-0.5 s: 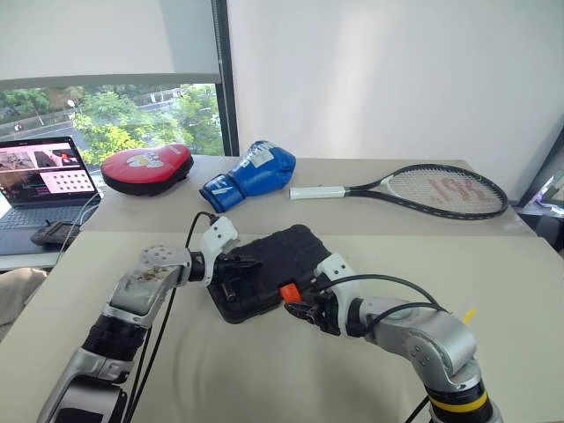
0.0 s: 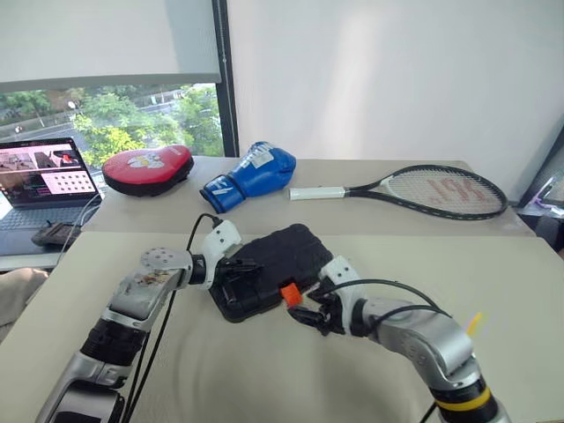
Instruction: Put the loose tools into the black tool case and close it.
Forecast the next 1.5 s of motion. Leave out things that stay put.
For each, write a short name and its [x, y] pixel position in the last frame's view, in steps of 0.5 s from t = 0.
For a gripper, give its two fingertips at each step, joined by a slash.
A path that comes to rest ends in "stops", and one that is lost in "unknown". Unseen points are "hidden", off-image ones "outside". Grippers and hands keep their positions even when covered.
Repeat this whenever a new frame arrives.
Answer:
left gripper: [263, 267]/[255, 262] [263, 268]/[255, 263] [259, 272]/[251, 265] [249, 280]/[240, 268]
right gripper: [288, 310]/[306, 294] [288, 306]/[300, 297] [297, 305]/[308, 298] [320, 308]/[334, 296]

